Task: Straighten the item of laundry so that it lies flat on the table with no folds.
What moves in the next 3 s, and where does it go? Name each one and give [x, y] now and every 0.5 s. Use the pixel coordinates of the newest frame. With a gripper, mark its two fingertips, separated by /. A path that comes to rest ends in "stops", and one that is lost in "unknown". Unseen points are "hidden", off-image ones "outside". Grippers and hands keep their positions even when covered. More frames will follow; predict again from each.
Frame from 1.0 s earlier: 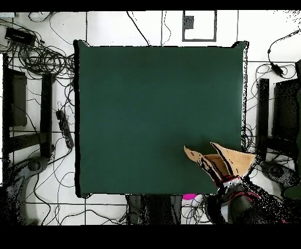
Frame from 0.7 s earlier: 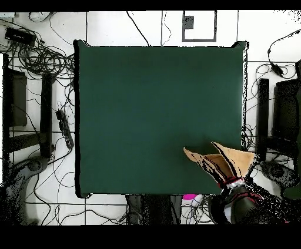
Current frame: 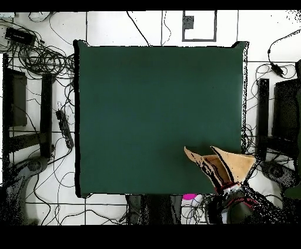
tan towel: [223, 166] [208, 175] [173, 175] [163, 174] [162, 160] stops
gripper: [232, 190]/[232, 190] [205, 190]/[205, 190] [181, 194]/[181, 194] [168, 194]/[168, 194] [181, 171]/[181, 171] [188, 163]/[188, 163] [189, 161]/[189, 161]

